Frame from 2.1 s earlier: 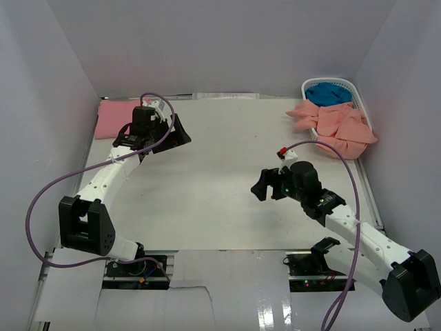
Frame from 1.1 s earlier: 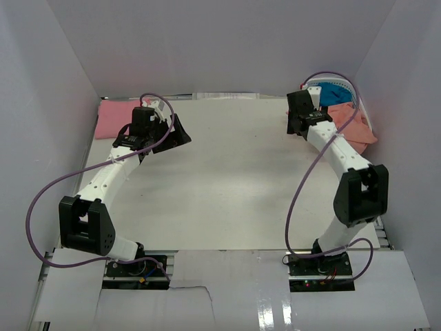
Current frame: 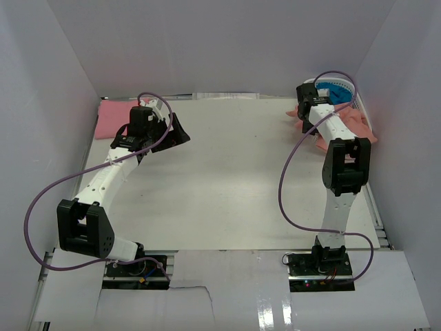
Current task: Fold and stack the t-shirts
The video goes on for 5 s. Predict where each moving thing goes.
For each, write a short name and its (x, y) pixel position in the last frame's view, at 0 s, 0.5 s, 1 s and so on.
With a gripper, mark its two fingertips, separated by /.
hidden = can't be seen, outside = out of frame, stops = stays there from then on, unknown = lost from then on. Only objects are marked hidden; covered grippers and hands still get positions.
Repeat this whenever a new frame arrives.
salmon t-shirt: (338, 127) (338, 127) (337, 127) (328, 129) (300, 148) (298, 156) (292, 161) (289, 163) (280, 165) (267, 168) (254, 171)
robot's right gripper: (316, 133)/(330, 133) (317, 132)/(329, 133) (325, 133)/(326, 133) (306, 106)/(307, 106) (265, 135)/(265, 135) (280, 157)/(295, 156) (292, 136)/(316, 134) (316, 126)/(317, 125) (270, 113)/(271, 113) (248, 160)/(249, 160) (220, 148)/(229, 145)

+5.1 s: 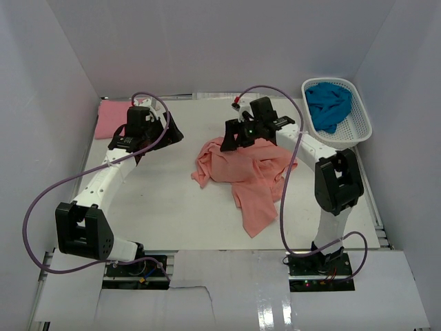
salmon t-shirt: (252, 171) (251, 172) (252, 172) (262, 171) (270, 169) (267, 167) (266, 165) (268, 162) (269, 159) stops
robot's left gripper: (163, 142)/(183, 136) (177, 151)/(196, 145) (203, 162)/(220, 155) (206, 168)/(223, 158) (194, 164)/(211, 152) (152, 150)/(167, 136) (198, 168)/(213, 161) (203, 169)/(219, 162) (193, 152)/(211, 143) (179, 152)/(195, 141) (173, 153)/(191, 143)
robot's right gripper: (221, 149)/(233, 145) (250, 183)/(269, 176) (262, 193)/(263, 193) (283, 195)/(284, 195) (304, 192)/(305, 192) (283, 183)/(285, 183) (280, 176)/(283, 176) (292, 173)/(292, 173) (303, 164)/(303, 164) (295, 161)/(313, 164) (292, 200)/(308, 205)

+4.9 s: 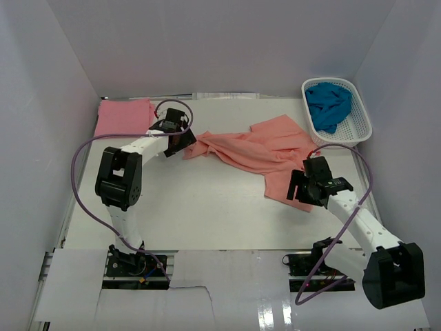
salmon t-shirt: (269, 156) (269, 156) (269, 156) (269, 156) (269, 156) (267, 145) (268, 144) (271, 140) stops
robot's left gripper: (174, 152)/(192, 143) (174, 146)/(192, 137) (176, 144)/(194, 134) (176, 145)/(194, 135) (176, 145)/(194, 135) (196, 151)/(216, 147) (194, 164)/(215, 164) (213, 151)/(232, 160) (211, 145)/(228, 157) (218, 151)/(218, 151) (211, 121)/(211, 121)
robot's right gripper: (289, 196)/(308, 200) (294, 202)/(306, 209) (303, 203)/(319, 215) (306, 208)/(311, 212) (306, 204)/(307, 204) (295, 126)/(295, 126) (302, 110)/(303, 111) (308, 95)/(308, 95) (312, 98)/(313, 98) stops

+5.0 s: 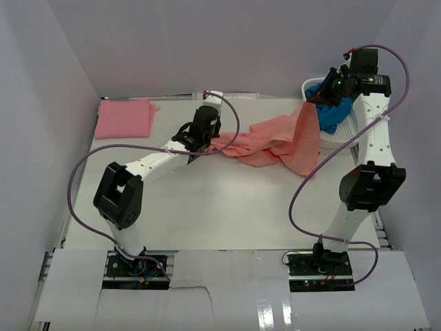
salmon t-shirt: (273, 141) (270, 143) (267, 144) (266, 144) (266, 142) (261, 143) (250, 145) (243, 147) (239, 147) stops
robot's left gripper: (212, 123)/(212, 123) (207, 137)/(224, 150) (206, 139)/(218, 154) (212, 149)/(220, 160) (209, 140)/(209, 140) (214, 135)/(214, 135) (189, 147)/(189, 147) (185, 144)/(185, 144) (171, 165)/(187, 169) (165, 170)/(182, 169) (161, 180)/(176, 176)
robot's right gripper: (309, 98)/(309, 99) (308, 94)/(310, 96) (306, 98)/(308, 99) (306, 101)/(309, 103) (301, 112)/(303, 113) (282, 122)/(286, 123) (275, 128)/(283, 130) (273, 130)/(282, 131) (273, 132)/(282, 133) (272, 136)/(282, 137) (272, 138)/(282, 139)

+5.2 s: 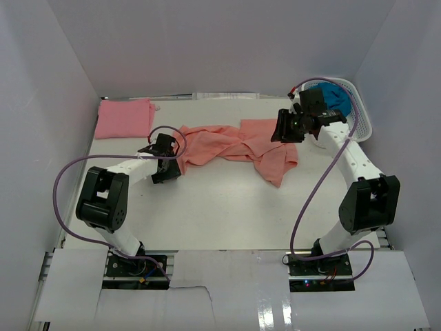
robot's left gripper: (162, 181)/(176, 177) (166, 180)/(179, 174) (162, 180)/(175, 172) (161, 172)/(170, 165) (164, 169)/(164, 168) (152, 178)/(152, 178) (152, 176)/(152, 176) (152, 175)/(152, 175) (152, 175)/(152, 175) (152, 175)/(152, 175) (160, 177)/(160, 176)
robot's right gripper: (272, 139)/(281, 140) (272, 139)/(282, 140) (272, 139)/(281, 140) (272, 139)/(281, 140) (273, 150)/(286, 152) (277, 149)/(290, 154) (280, 131)/(291, 136) (280, 136)/(289, 142) (282, 139)/(286, 141) (284, 140)/(284, 140) (282, 109)/(282, 109)

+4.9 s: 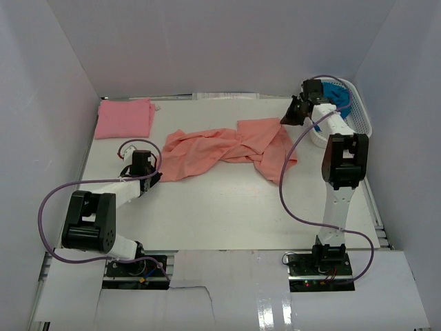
salmon t-shirt: (231, 149) (235, 148) (237, 150) (236, 153) (238, 155) (238, 155) (238, 155) (238, 155) (237, 153) (231, 135) (217, 142)
robot's left gripper: (156, 177)/(157, 176) (160, 157)/(161, 157) (158, 157)/(158, 156) (157, 158)/(157, 158) (157, 159)/(158, 159) (157, 159)/(158, 158) (157, 159)/(158, 158) (157, 159)/(158, 159) (158, 159)/(158, 159) (135, 116)/(135, 116) (109, 112)/(110, 112)
robot's right gripper: (282, 122)/(282, 122) (284, 107)/(284, 107) (261, 197)/(262, 197) (260, 197)/(261, 197) (266, 213)/(268, 213) (261, 214)/(272, 213) (256, 217)/(262, 216) (260, 216)/(264, 216) (258, 212)/(259, 212) (267, 100)/(267, 100) (297, 116)/(298, 115)

